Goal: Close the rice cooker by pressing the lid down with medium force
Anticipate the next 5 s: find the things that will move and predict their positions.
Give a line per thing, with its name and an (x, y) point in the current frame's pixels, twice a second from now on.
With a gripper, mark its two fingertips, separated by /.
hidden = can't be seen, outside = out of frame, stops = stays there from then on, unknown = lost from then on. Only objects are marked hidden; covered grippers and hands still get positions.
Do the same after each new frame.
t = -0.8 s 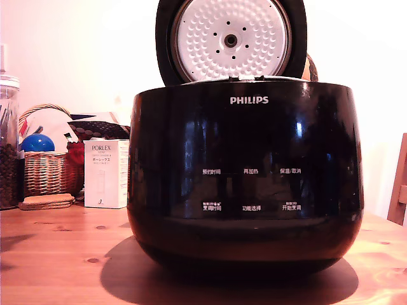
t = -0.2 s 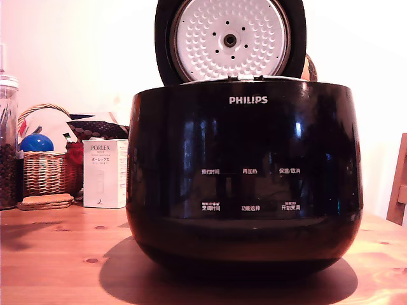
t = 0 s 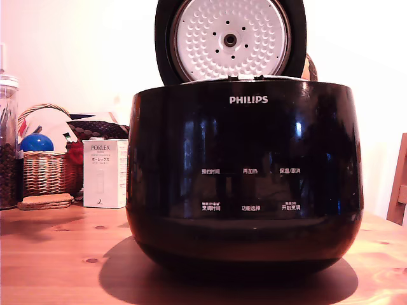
black rice cooker lid: (231, 38) (231, 38) (233, 37) (235, 36) (238, 36) (240, 37) (242, 41) (244, 50) (245, 57) (245, 60) (245, 61)
black robot gripper: outside outside outside outside outside outside (226, 17)/(215, 20) (228, 30)/(216, 33) (230, 40)/(218, 43) (232, 44)/(220, 47) (234, 46)/(222, 49)

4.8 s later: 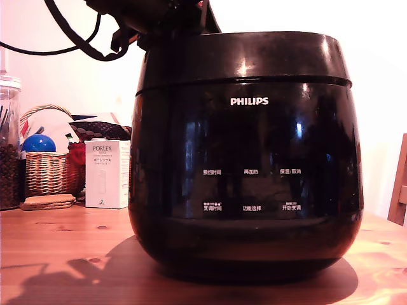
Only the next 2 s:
black robot gripper: (231, 45)/(219, 48) (239, 46)/(226, 49) (243, 47)/(230, 50) outside outside

